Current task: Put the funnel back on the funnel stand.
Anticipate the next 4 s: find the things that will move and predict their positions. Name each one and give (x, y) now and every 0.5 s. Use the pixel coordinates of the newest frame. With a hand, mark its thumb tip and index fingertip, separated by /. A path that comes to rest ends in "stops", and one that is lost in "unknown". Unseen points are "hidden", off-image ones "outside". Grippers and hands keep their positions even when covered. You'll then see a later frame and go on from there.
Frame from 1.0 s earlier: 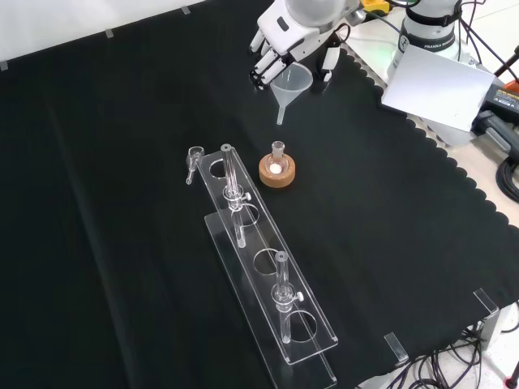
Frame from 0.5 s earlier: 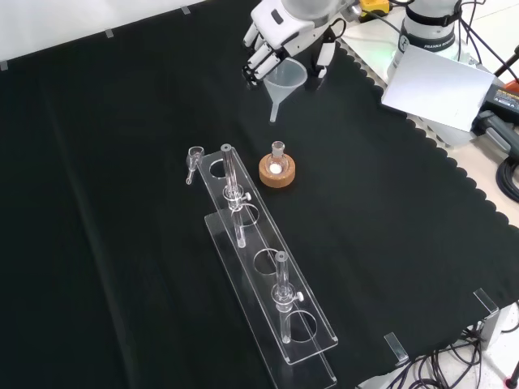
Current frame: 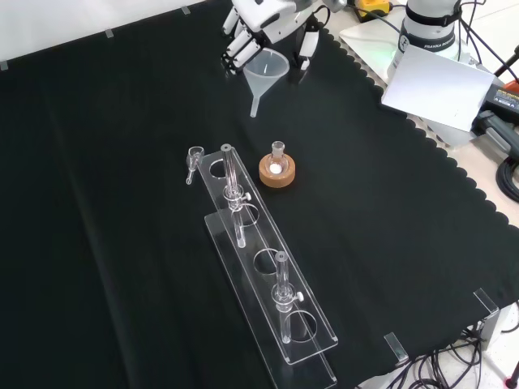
translucent plastic funnel: (264, 75) (248, 76) (232, 105) (229, 116) (225, 126) (222, 136) (224, 141) (222, 149) (219, 158)
white robot hand: (300, 82)/(238, 74) (285, 84)/(221, 75) (269, 113)/(203, 108) (266, 122)/(200, 119) (263, 130)/(197, 129) (260, 139)/(195, 140) (261, 145)/(197, 148) (268, 147)/(196, 152) (276, 147)/(194, 156)

